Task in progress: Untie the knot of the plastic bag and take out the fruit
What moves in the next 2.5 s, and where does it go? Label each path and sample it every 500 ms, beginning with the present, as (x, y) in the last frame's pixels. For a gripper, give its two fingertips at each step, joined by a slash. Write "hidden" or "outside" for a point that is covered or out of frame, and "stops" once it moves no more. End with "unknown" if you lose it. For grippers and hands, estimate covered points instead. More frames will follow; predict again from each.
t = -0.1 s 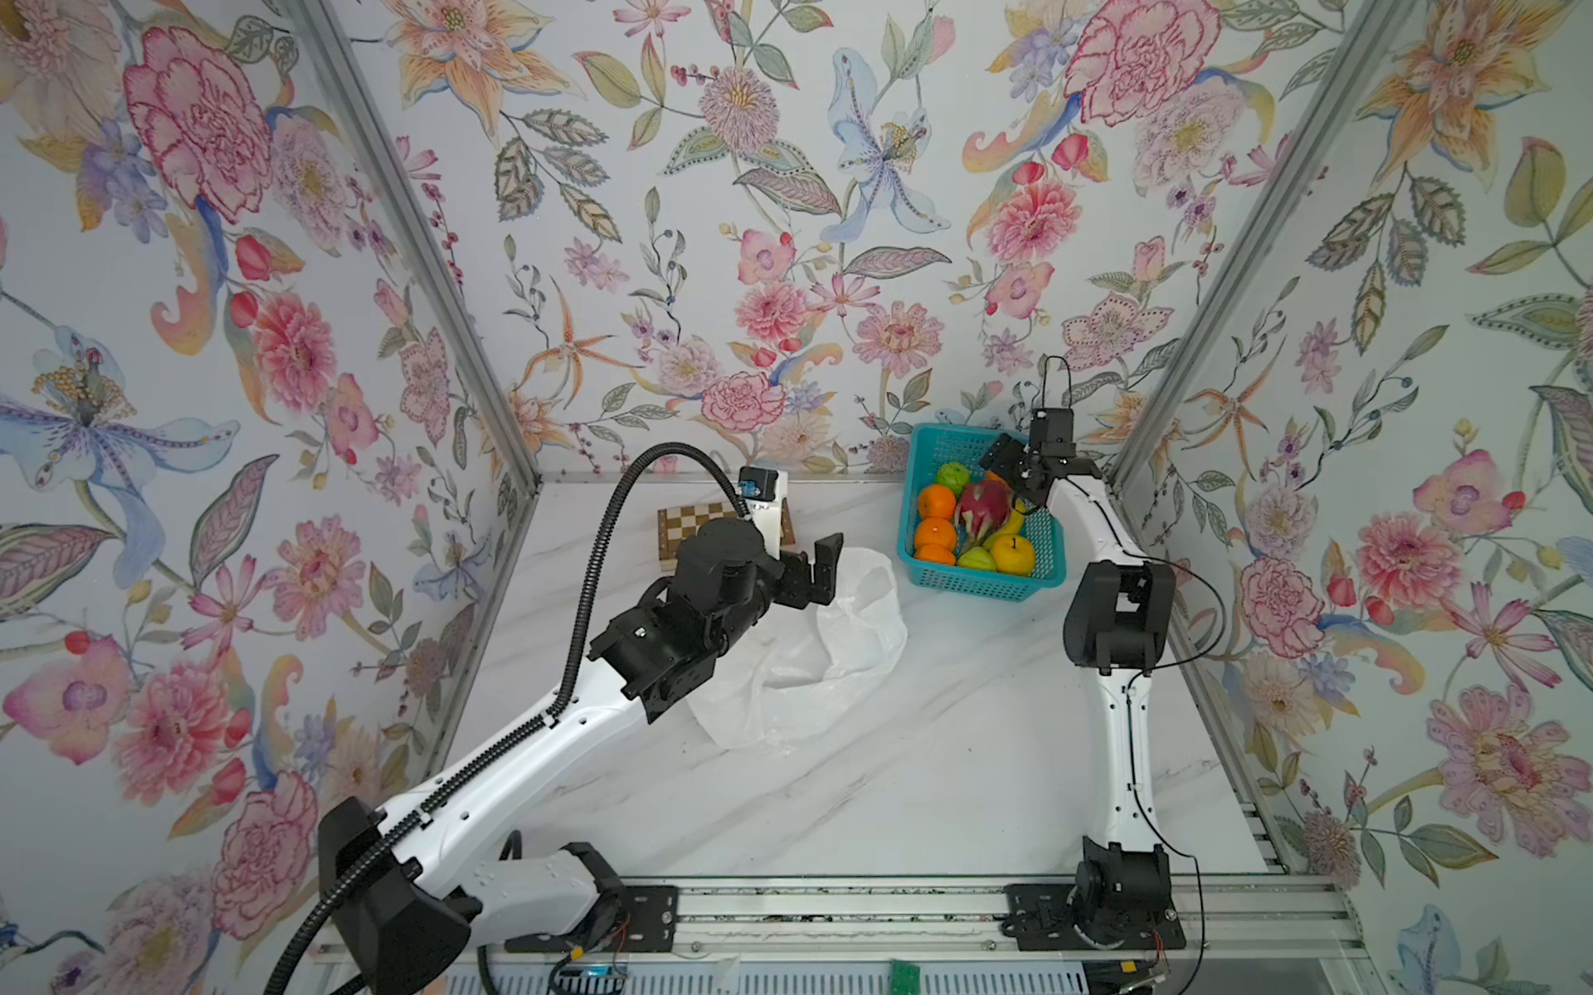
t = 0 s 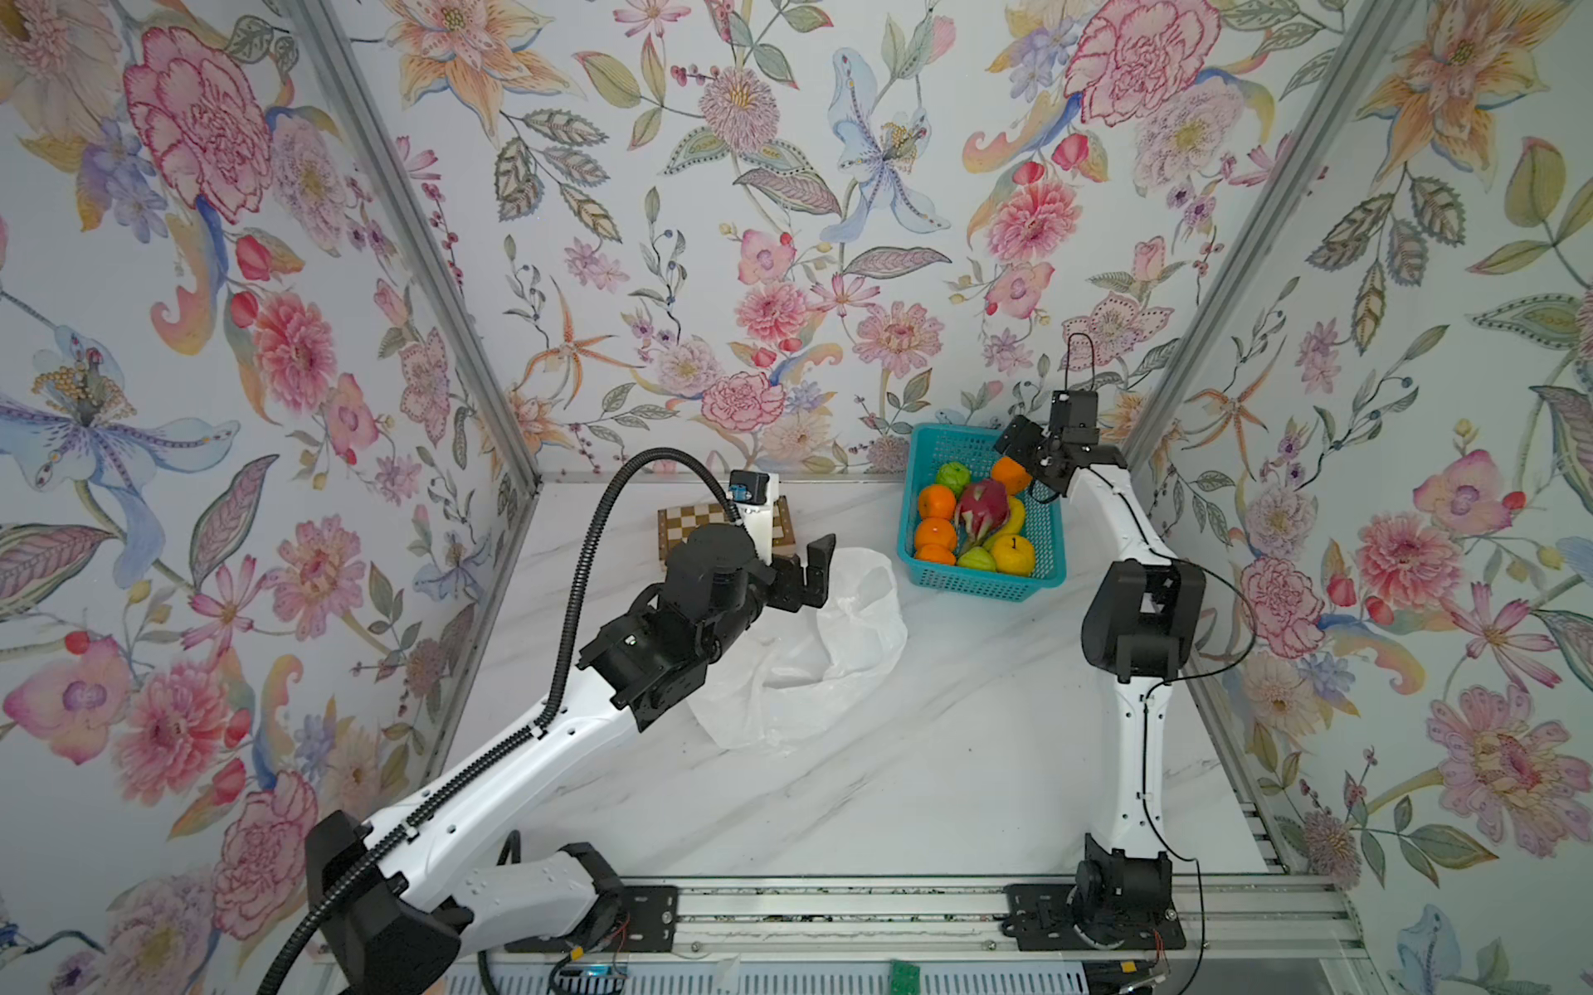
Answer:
robot's left gripper: (763, 526)/(835, 541) (653, 543)/(733, 542) (559, 603)/(636, 583) (571, 636)/(638, 619) (589, 629)/(652, 624) (582, 612)/(645, 608)
robot's right gripper: (1001, 436)/(1041, 464) (1072, 436)/(1123, 470) (1072, 590)/(1132, 620) (1049, 603)/(1110, 621) stops

